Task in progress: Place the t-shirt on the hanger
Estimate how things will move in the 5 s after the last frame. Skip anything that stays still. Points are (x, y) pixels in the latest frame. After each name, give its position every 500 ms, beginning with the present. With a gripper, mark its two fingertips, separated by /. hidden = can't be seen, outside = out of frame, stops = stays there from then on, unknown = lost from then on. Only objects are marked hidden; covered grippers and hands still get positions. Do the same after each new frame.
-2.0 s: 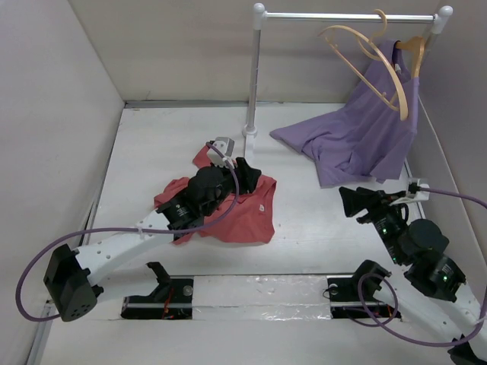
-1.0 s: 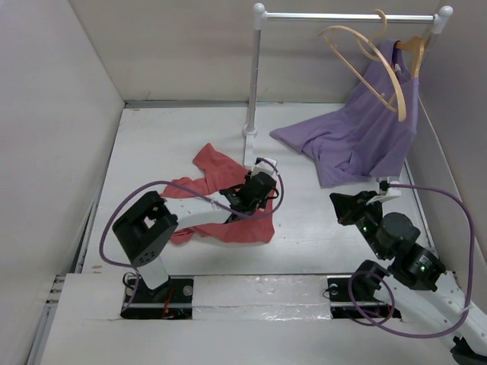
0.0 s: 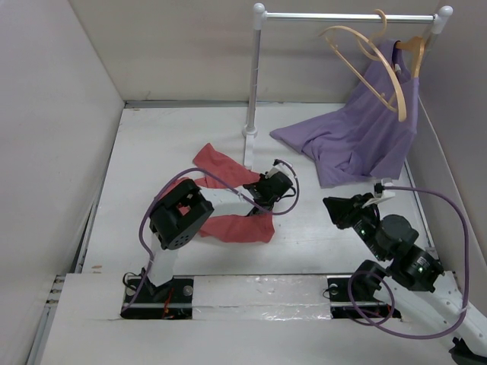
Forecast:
robot's left gripper: (261, 191)/(264, 192) (261, 184)/(264, 185) (253, 184)/(256, 184) (249, 180)/(251, 180) (239, 189)/(241, 189) (252, 193)/(254, 194) (255, 190)/(257, 191) (258, 190)/(260, 190) (257, 191)/(259, 192) stops
robot's right gripper: (324, 197)/(326, 197) (316, 199)/(316, 199) (272, 212)/(286, 207) (260, 197)/(268, 195) (269, 175)/(269, 175) (280, 182)/(280, 182) (296, 160)/(296, 160) (383, 42)/(410, 44) (378, 62)/(407, 58) (368, 70)/(379, 68) (374, 64)/(377, 63)

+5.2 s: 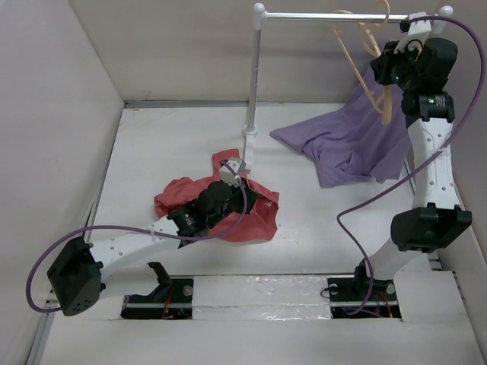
red t-shirt: (221, 202) (221, 202) (221, 201) (221, 200) (221, 200) (221, 200) (220, 198) (218, 194) (217, 187) (219, 179) (222, 176)
light wooden hanger: (368, 61) (345, 84) (322, 140) (315, 196) (311, 208) (306, 204) (280, 194) (253, 181) (237, 170) (239, 163) (248, 161)
robot's left gripper: (256, 194)/(259, 194) (255, 192)/(257, 193) (246, 178)/(248, 178) (240, 154)/(242, 154) (239, 150)/(241, 150) (241, 156)/(243, 156) (241, 154)/(243, 155) (245, 163)/(247, 164) (237, 171)/(239, 172) (243, 175)/(254, 180) (223, 147)/(235, 144)
robot's right gripper: (372, 61)/(375, 60) (358, 89)/(361, 88) (322, 154)/(325, 152) (328, 207)/(330, 206) (324, 215)/(326, 213) (313, 208)/(315, 207) (293, 197)/(296, 196) (254, 187)/(256, 185) (252, 172)/(255, 171) (251, 168)/(254, 167) (264, 173)/(267, 172)

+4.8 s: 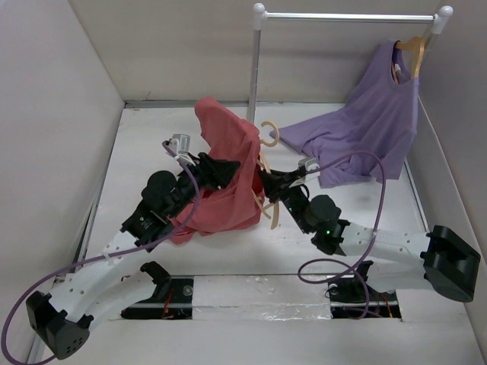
red t-shirt: (221, 176) (224, 176) (223, 179) (221, 183) (216, 181) (213, 179) (212, 182) (212, 182) (211, 180) (208, 175) (207, 173)
light wooden hanger: (245, 160) (251, 163) (250, 168) (247, 172) (237, 167) (228, 165) (223, 167) (224, 168) (222, 163) (218, 154) (217, 148)
robot's left gripper: (227, 160)/(239, 161) (227, 144)/(243, 136) (229, 133)/(242, 125) (236, 133)/(246, 127) (237, 132)/(241, 130) (229, 133)/(231, 131) (223, 139)/(225, 138) (224, 142)/(226, 141) (225, 138)/(226, 137) (217, 126)/(218, 124) (217, 126)/(218, 125)
robot's right gripper: (260, 169)/(262, 168) (268, 172)/(271, 171) (266, 177)/(269, 176) (258, 181)/(261, 180) (250, 176)/(253, 174) (245, 185)/(247, 183) (250, 188)/(256, 183) (259, 210)/(269, 203) (253, 208)/(253, 208) (255, 218)/(255, 218) (246, 204)/(255, 198)

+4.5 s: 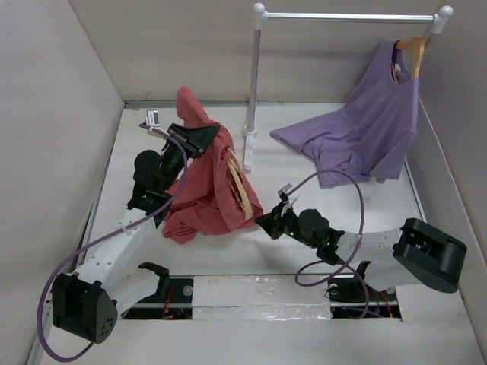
red t-shirt: (208, 175) (207, 173) (205, 170) (204, 169) (212, 185) (214, 202) (217, 205) (218, 207) (219, 208) (225, 208) (227, 209)
light wooden hanger: (218, 154) (217, 148) (216, 141) (214, 135) (217, 150) (219, 172) (221, 176) (223, 178) stops
robot's left gripper: (217, 126)/(218, 124) (217, 126)/(218, 125) (212, 115)/(214, 114) (216, 105)/(217, 104) (218, 128)/(219, 127) (219, 150)/(220, 149) (220, 153)/(221, 151) (224, 156)/(224, 155) (227, 158)/(227, 157) (227, 153)/(227, 152) (225, 154)/(225, 153)
robot's right gripper: (255, 218)/(255, 218) (246, 204)/(255, 198) (250, 216)/(250, 216) (242, 238)/(242, 238) (250, 228)/(250, 228) (247, 234)/(250, 231) (261, 218)/(261, 218) (239, 213)/(248, 204) (239, 198)/(239, 198) (245, 177)/(245, 177) (235, 175)/(235, 175)

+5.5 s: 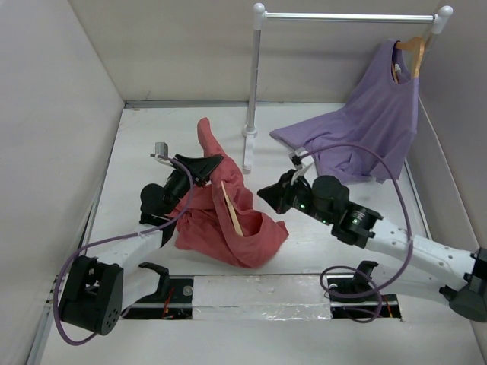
red t-shirt: (226, 210) (225, 210) (225, 210) (226, 209) (231, 205) stops
light wooden hanger: (222, 179) (221, 179) (221, 181) (228, 181) (247, 175) (253, 172) stops
robot's left gripper: (222, 156)/(221, 155) (221, 157)/(221, 156) (222, 159)/(222, 157) (219, 155)/(220, 153) (216, 150)/(218, 149) (226, 163)/(234, 166) (235, 165)/(240, 169) (237, 165)/(240, 169) (239, 165)/(240, 167) (232, 158)/(234, 160) (230, 150)/(236, 152)
robot's right gripper: (257, 192)/(257, 192) (237, 220)/(241, 216) (230, 221)/(235, 217) (237, 216)/(237, 216) (248, 210)/(248, 210) (255, 203)/(256, 203) (254, 205)/(255, 205) stops

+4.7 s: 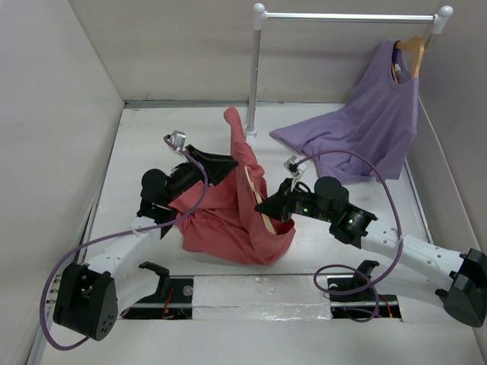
red t-shirt: (234, 203) (234, 203) (234, 203) (234, 203) (234, 201) (246, 193) (270, 179) (295, 157) (317, 135) (329, 123) (338, 116)
light wooden hanger: (250, 173) (250, 173) (250, 173) (254, 174) (259, 175) (271, 162) (298, 133) (331, 103) (363, 74) (374, 58) (382, 47)
robot's left gripper: (231, 156)/(236, 160) (231, 149)/(238, 151) (234, 146)/(235, 147) (221, 122)/(223, 122) (219, 119)/(221, 118) (212, 124)/(220, 123) (209, 134)/(215, 136) (197, 151)/(204, 153) (192, 155)/(202, 159) stops
robot's right gripper: (255, 207)/(255, 207) (255, 208)/(255, 208) (255, 208)/(255, 207) (263, 211)/(263, 211) (268, 217)/(268, 217) (275, 199)/(276, 199) (295, 162)/(295, 161) (330, 124)/(330, 124) (360, 85)/(360, 86) (370, 71)/(370, 71) (378, 60)/(378, 60)

